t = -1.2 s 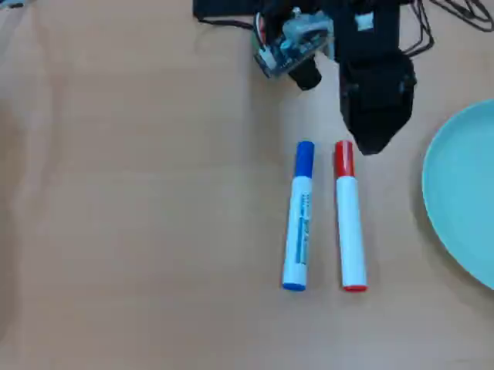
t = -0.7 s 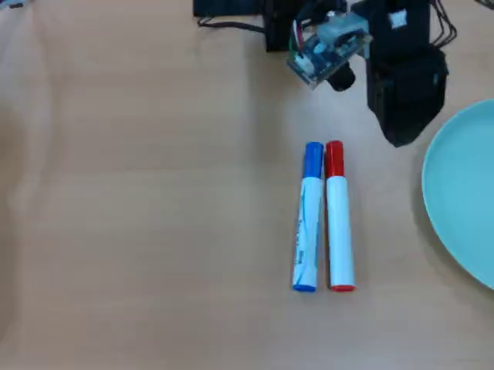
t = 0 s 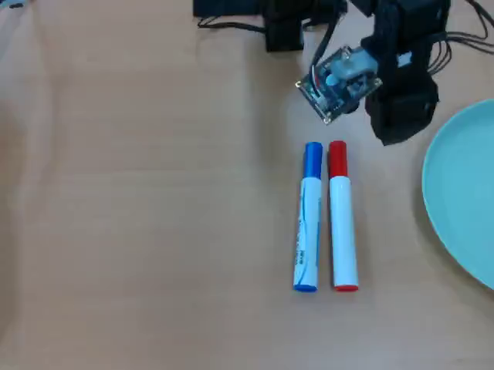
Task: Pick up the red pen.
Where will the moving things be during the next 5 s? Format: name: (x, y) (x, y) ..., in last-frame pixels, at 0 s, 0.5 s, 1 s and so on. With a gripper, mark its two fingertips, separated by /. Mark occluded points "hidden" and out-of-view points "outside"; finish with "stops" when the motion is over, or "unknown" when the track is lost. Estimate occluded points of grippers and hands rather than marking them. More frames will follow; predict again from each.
red-capped marker: (342, 216) (342, 216) (342, 216) (342, 216) (342, 216) (342, 216) (346, 216) (348, 217) (355, 210) (357, 199) (383, 171)
gripper: (390, 148)/(390, 148) (389, 148)/(388, 146) (398, 155)/(373, 145) (370, 172)/(338, 165) (366, 189)/(335, 186) (372, 189)/(341, 187) (370, 194)/(341, 192) (369, 205)/(340, 203) (354, 199)/(350, 199) (354, 189)/(350, 189) (382, 174)/(378, 173)

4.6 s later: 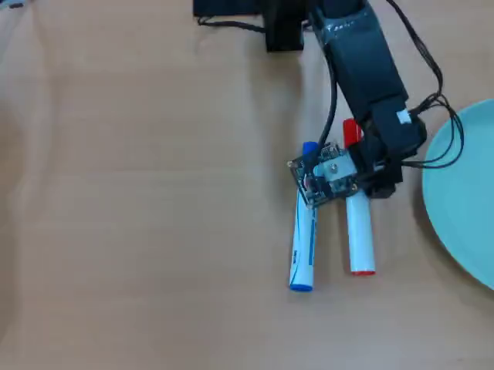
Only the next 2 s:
red-capped marker: (357, 197) (390, 164) (391, 126) (380, 104) (372, 97)
gripper: (354, 186)/(350, 186) (388, 169)/(384, 168) (409, 133)/(405, 130) (398, 120)/(396, 117) (384, 119)/(382, 116)

